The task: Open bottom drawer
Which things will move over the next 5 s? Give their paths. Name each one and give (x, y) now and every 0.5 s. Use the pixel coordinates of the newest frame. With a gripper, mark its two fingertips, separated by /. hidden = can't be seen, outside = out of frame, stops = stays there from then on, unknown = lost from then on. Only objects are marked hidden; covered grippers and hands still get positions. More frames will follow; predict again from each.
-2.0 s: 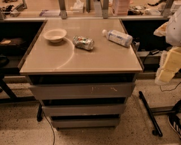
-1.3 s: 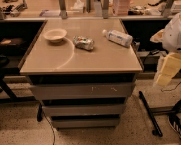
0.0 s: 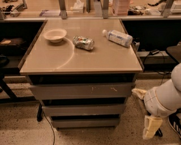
robot gripper with yellow fingers: (132, 90)/(145, 138) (131, 96)/(144, 141) (126, 103)/(139, 143) (119, 110)/(131, 144) (115, 113)/(124, 144) (115, 115)/(125, 144) (112, 117)/(121, 144) (110, 117)/(116, 144) (107, 116)/(113, 144) (108, 115)/(112, 143) (110, 115)/(111, 141)

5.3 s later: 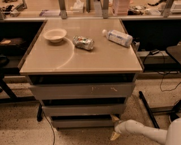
gray drawer: (85, 122) (85, 122) (85, 122) (85, 122) (85, 122) (85, 122) (85, 123) (86, 125) stops
robot gripper with yellow fingers: (110, 115)/(111, 140) (110, 114)/(109, 136) (110, 114)/(109, 136) (110, 114)/(109, 136) (110, 114)/(108, 134) (110, 115)/(107, 131) (108, 118)/(107, 126) (109, 121)/(109, 129) (109, 122)/(109, 130) (110, 122)/(110, 130) (110, 124)/(110, 132)

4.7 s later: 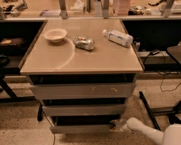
gray drawer: (86, 125) (86, 127) (86, 128) (86, 128) (86, 128) (85, 128) (86, 129) (86, 130) stops
robot gripper with yellow fingers: (110, 122)/(110, 130) (110, 125)/(110, 133) (112, 127)/(112, 135) (113, 127)/(114, 135) (113, 127)/(113, 135) (111, 127)/(112, 141) (110, 127)/(113, 144) (110, 132)/(111, 143) (109, 135)/(110, 143) stops

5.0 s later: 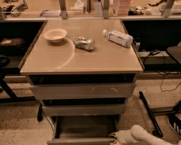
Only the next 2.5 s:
gray drawer: (86, 131) (86, 132) (86, 134) stops
robot gripper with yellow fingers: (109, 135)/(110, 144) (109, 137)/(112, 144) (111, 142)/(113, 144) (113, 144)/(114, 144) stops

